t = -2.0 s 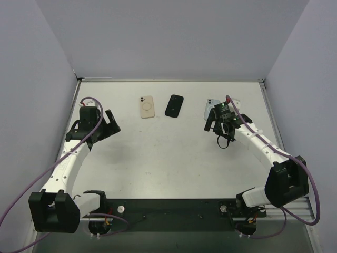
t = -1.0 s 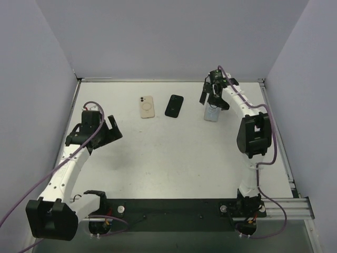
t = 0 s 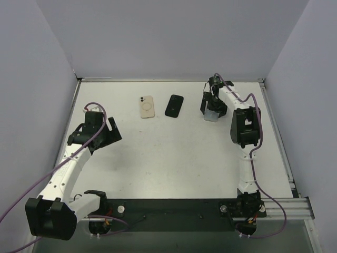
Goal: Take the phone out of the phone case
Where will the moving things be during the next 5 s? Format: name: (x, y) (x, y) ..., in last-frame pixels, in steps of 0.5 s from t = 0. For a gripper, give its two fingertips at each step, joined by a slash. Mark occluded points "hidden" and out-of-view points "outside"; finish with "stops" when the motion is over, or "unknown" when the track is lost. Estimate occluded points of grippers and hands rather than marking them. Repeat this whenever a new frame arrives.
light blue phone: (212, 111) (210, 121) (192, 143) (178, 151) (174, 151) (171, 151) hidden hidden hidden (182, 132) (177, 127)
clear phone case: (212, 111) (210, 121) (192, 143) (178, 151) (174, 151) (171, 151) hidden hidden hidden (183, 132) (177, 127)
robot's left gripper: (103, 144)/(119, 137) (108, 144)/(123, 136) (137, 136)/(147, 129) (162, 147)/(171, 139) (167, 145)/(169, 143) (165, 145)/(167, 144) (164, 142)/(165, 141) (161, 139)/(163, 138) (160, 141)/(165, 136) (155, 125)/(164, 115) (157, 118)/(163, 112)
robot's right gripper: (204, 114)/(219, 117) (203, 123)/(216, 126) (184, 148)/(197, 150) (170, 156)/(182, 156) (165, 156)/(178, 157) (163, 150)/(180, 145) (162, 152)/(175, 145) (165, 152)/(171, 148) (168, 150)/(170, 149) (182, 139)/(184, 139) (179, 127)/(180, 128)

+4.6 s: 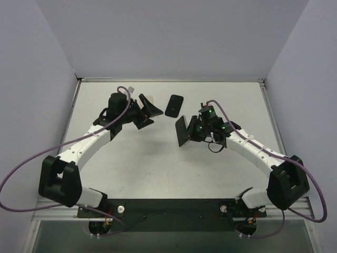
light blue phone: (182, 131) (175, 125) (168, 120) (165, 118) (162, 119) (160, 115) (158, 110) (156, 100) (152, 90) (149, 79) (146, 71)
clear phone case: (182, 131) (175, 125) (168, 120) (165, 118) (162, 119) (160, 115) (158, 110) (156, 100) (152, 90) (149, 80) (146, 71)
robot's left gripper: (153, 121)/(162, 112) (159, 121)/(164, 114) (166, 117)/(168, 112) (166, 116)/(167, 114) (161, 115)/(162, 114) (162, 113)/(162, 113) (160, 107)/(159, 106) (157, 95)/(156, 95) (150, 84)/(149, 83) (144, 68)/(144, 68) (147, 65)/(146, 64)
robot's right gripper: (182, 137)/(184, 137) (178, 127)/(179, 128) (170, 125)/(171, 126) (166, 126)/(167, 127) (172, 127)/(178, 134) (171, 125)/(172, 128) (170, 117)/(170, 119) (169, 105)/(168, 107) (164, 91)/(163, 94) (161, 77)/(159, 79) (163, 77)/(161, 79)

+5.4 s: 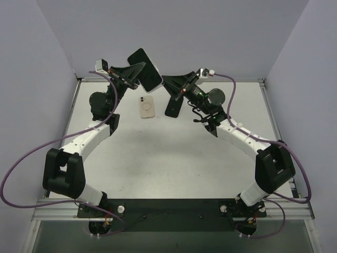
light blue phone: (145, 70) (147, 72) (145, 76) (152, 83) (168, 101) (189, 109) (197, 126) (188, 139) (182, 137) stops
clear phone case: (146, 71) (147, 72) (146, 76) (153, 83) (169, 101) (189, 109) (198, 126) (189, 139) (183, 137) stops
robot's left gripper: (146, 63)/(145, 62) (150, 65)/(149, 64) (147, 69)/(147, 68) (150, 70)/(149, 70) (173, 100)/(173, 92) (170, 111)/(171, 105) (160, 117)/(165, 110) (161, 135)/(169, 129) (167, 146)/(175, 140) (171, 141)/(179, 136) (172, 140)/(179, 137)
robot's right gripper: (159, 79)/(159, 81) (158, 84)/(158, 87) (154, 85)/(155, 88) (153, 87)/(153, 88) (174, 109)/(175, 110) (193, 113)/(195, 115) (200, 130)/(202, 130) (188, 144)/(191, 144) (182, 142)/(184, 142) (180, 142)/(182, 141) (179, 141)/(181, 141)

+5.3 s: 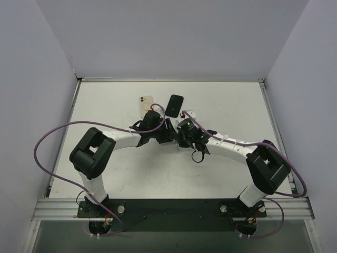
light blue phone: (180, 136) (180, 136) (180, 136) (179, 136) (170, 130) (176, 132) (182, 134) (173, 147) (165, 156) (162, 157) (162, 157)
clear phone case: (181, 136) (181, 136) (181, 136) (187, 136) (205, 130) (218, 120) (230, 111) stops
robot's left gripper: (172, 139)/(179, 137) (177, 137)/(179, 137) (177, 137)/(179, 137) (178, 138)/(180, 137) (168, 132)/(169, 131) (174, 135)/(175, 135) (179, 135)/(180, 135) (165, 155)/(166, 155) (162, 157)/(163, 157) (149, 158)/(161, 153) (137, 151)/(150, 146)
robot's right gripper: (179, 141)/(181, 141) (179, 141)/(182, 141) (181, 141)/(183, 141) (185, 141)/(187, 141) (204, 133)/(207, 134) (227, 110)/(228, 112) (236, 110)/(245, 122) (220, 115)/(232, 124) (191, 113)/(205, 119) (169, 105)/(185, 110) (166, 108)/(182, 112)

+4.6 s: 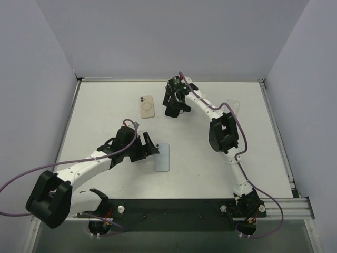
black phone in a black case: (174, 106) (174, 106) (174, 106) (175, 106) (182, 115) (190, 129) (188, 136) (186, 139) (183, 141) (171, 142) hidden
robot's left gripper: (145, 156)/(158, 151) (135, 149)/(148, 144) (133, 149)/(147, 144) (133, 149)/(146, 143) (135, 149)/(147, 141) (155, 140)/(164, 131) (173, 140)/(182, 131) (182, 136)/(187, 132) (184, 136)/(185, 135) (177, 134)/(179, 133) (176, 134)/(178, 133)
robot's right gripper: (167, 106)/(184, 111) (164, 109)/(181, 112) (164, 112)/(181, 114) (168, 111)/(182, 113) (176, 119)/(189, 121) (187, 134)/(199, 137) (183, 141)/(195, 145) (181, 143)/(193, 147) (180, 144)/(197, 145) (173, 148)/(187, 142) (175, 147)/(182, 143)

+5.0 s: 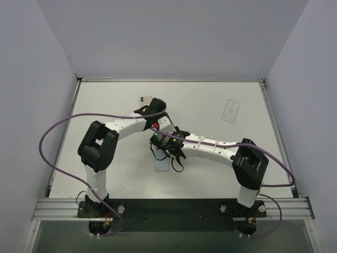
black phone in a black case: hidden hidden hidden (190, 134) (182, 125) (178, 124) (175, 123) (174, 124) (174, 123) (172, 123) (170, 119)
robot's left gripper: (176, 134)/(178, 133) (175, 133)/(177, 132) (173, 133)/(184, 124) (164, 131)/(171, 121) (174, 127)/(176, 118) (176, 123)/(176, 118) (176, 123)/(176, 118) (173, 121)/(173, 117) (172, 118)/(172, 117) (170, 117)/(169, 116) (168, 115)/(168, 114)
robot's right gripper: (175, 146)/(182, 143) (177, 144)/(180, 143) (187, 142)/(190, 141) (196, 136)/(198, 137) (187, 126)/(189, 127) (182, 124)/(184, 126) (180, 126)/(181, 128) (181, 127)/(181, 129) (181, 128)/(181, 130) (181, 127)/(182, 131) (180, 126)/(180, 127)

